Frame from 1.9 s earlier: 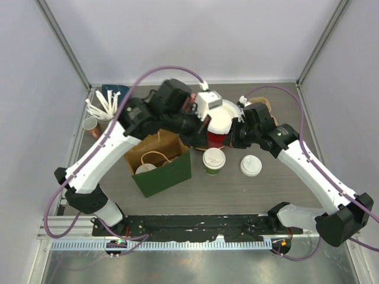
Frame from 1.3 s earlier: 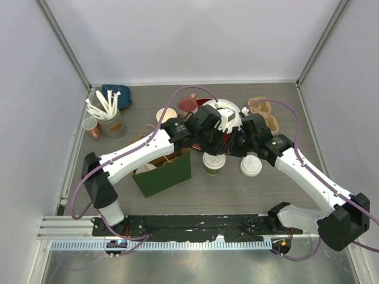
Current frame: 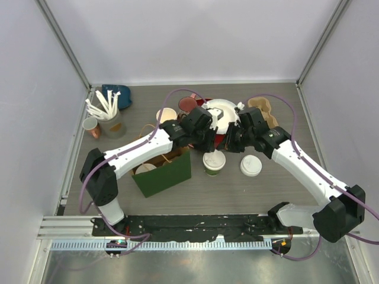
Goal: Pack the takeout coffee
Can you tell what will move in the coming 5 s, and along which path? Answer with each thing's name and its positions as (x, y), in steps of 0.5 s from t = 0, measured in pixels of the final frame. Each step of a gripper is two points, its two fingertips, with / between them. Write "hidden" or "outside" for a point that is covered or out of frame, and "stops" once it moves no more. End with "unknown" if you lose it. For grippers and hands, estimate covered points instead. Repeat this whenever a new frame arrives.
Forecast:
green lidded coffee cup: (214, 162) (214, 162) (214, 162) (214, 162) (214, 162) (214, 162) (214, 162) (215, 162) (216, 157) (205, 131) (200, 124)
robot's left gripper: (214, 149)/(214, 149) (211, 157)/(211, 157) (214, 149)/(215, 149) (184, 103)/(194, 107) (121, 102)/(137, 102) (116, 109)/(132, 109) (118, 109)/(133, 110) (120, 113)/(135, 113) (121, 126)/(134, 129) (124, 136)/(136, 145) (136, 148)/(138, 151)
robot's right gripper: (218, 149)/(218, 149) (215, 162)/(215, 162) (214, 155)/(214, 155) (209, 147)/(221, 146) (201, 156)/(208, 153) (203, 159)/(206, 158) (204, 160)/(207, 158) (206, 159)/(206, 159) (209, 157)/(209, 157) (202, 129)/(202, 129) (202, 117)/(202, 117)

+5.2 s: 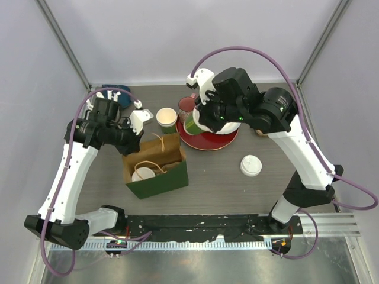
green lidded coffee cup: (198, 122) (186, 131) (183, 146) (193, 148) (186, 155) (187, 161) (187, 166) stops
green paper bag: (156, 166) (162, 164) (171, 163) (172, 164) stops
white-lidded coffee cup: (144, 177) (151, 175) (158, 175) (159, 176) stops
robot's left gripper: (139, 149)/(140, 150) (146, 148)/(146, 148) (153, 149)/(153, 149) stops
robot's right gripper: (201, 121)/(201, 121) (193, 131)/(193, 131) (188, 147)/(188, 147) (198, 149)/(198, 149) (186, 155)/(186, 155) (184, 161)/(184, 161) (188, 168)/(188, 168) (186, 170)/(186, 170) (186, 171)/(186, 171) (186, 171)/(186, 171) (185, 171)/(184, 168)

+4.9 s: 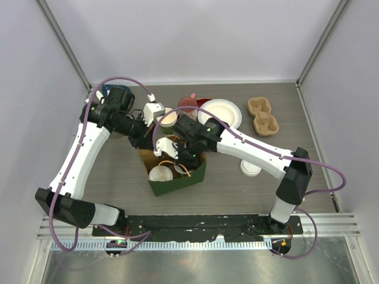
robot's left gripper: (155, 148)/(155, 148) (155, 146)/(155, 148) (154, 143)/(155, 146) (153, 141)/(155, 144) (153, 139)/(156, 145) (149, 135)/(155, 144) (144, 127)/(152, 135) (118, 110)/(133, 111) (110, 116)/(125, 115) (113, 117)/(128, 116) (116, 114)/(131, 113)
robot's right gripper: (185, 171)/(184, 169) (185, 173)/(185, 164) (187, 173)/(186, 161) (187, 170)/(187, 156) (183, 163)/(185, 148) (178, 151)/(183, 136) (173, 132)/(184, 118) (228, 70)/(245, 76) (259, 100)/(274, 110) (254, 98)/(269, 106) (247, 97)/(262, 102)

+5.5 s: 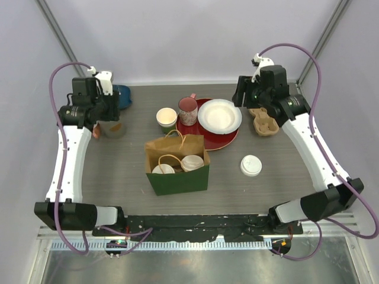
white wrapped straw: hidden hidden (104, 111) (104, 110) (104, 106) (115, 99) (138, 100) (170, 90) (194, 97) (198, 132) (198, 150)
robot's left gripper: (107, 112)/(119, 113) (98, 106)/(107, 106) (99, 112)/(103, 112) (102, 112)/(102, 112) (98, 101)/(98, 101) (112, 86)/(112, 87) (133, 97)/(133, 97) (122, 82)/(141, 98) (97, 90)/(124, 94) (95, 101)/(120, 101) (95, 105)/(119, 105)
robot's right gripper: (234, 98)/(249, 98) (234, 89)/(248, 88) (229, 94)/(243, 92) (225, 98)/(238, 95) (223, 99)/(236, 95) (181, 105)/(192, 88) (138, 112)/(143, 90) (141, 96)/(141, 96) (201, 71)/(201, 71) (185, 124)/(185, 124) (186, 130)/(194, 118)

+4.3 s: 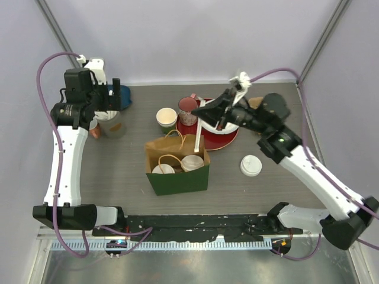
white wrapped straw: (200, 125) (196, 147) (201, 158) stops
white wrapped straw: (110, 109) (110, 109) (110, 109) (110, 109) (110, 109) (106, 107) (101, 101) (110, 81) (143, 106) (161, 141) (174, 143)
robot's left gripper: (94, 100)/(119, 100) (94, 103)/(119, 104) (98, 101)/(107, 101) (106, 102)/(113, 102) (111, 99)/(111, 99) (103, 94)/(104, 94) (95, 86)/(95, 86) (99, 59)/(99, 59) (139, 87)/(139, 87) (155, 118)/(156, 118) (166, 122)/(166, 122)
robot's right gripper: (193, 110)/(193, 109) (185, 132)/(191, 123) (192, 121)/(202, 107) (194, 120)/(205, 107) (194, 121)/(205, 108) (190, 121)/(201, 108) (189, 122)/(200, 108) (189, 122)/(199, 108) (186, 119)/(196, 106) (188, 122)/(198, 108) (194, 124)/(204, 112)

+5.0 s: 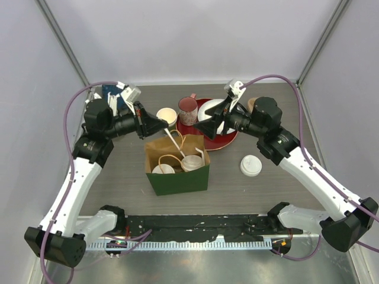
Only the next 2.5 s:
white wrapped straw: (175, 143) (169, 151) stops
robot's left gripper: (168, 123)/(168, 123) (164, 118)/(175, 132) (126, 101)/(147, 106) (105, 134)/(127, 131) (111, 153)/(131, 153) (113, 160)/(131, 160)
robot's right gripper: (194, 124)/(205, 112) (196, 124)/(207, 112) (194, 124)/(205, 113) (249, 109)/(267, 111) (269, 140)/(287, 146) (270, 145)/(287, 151)

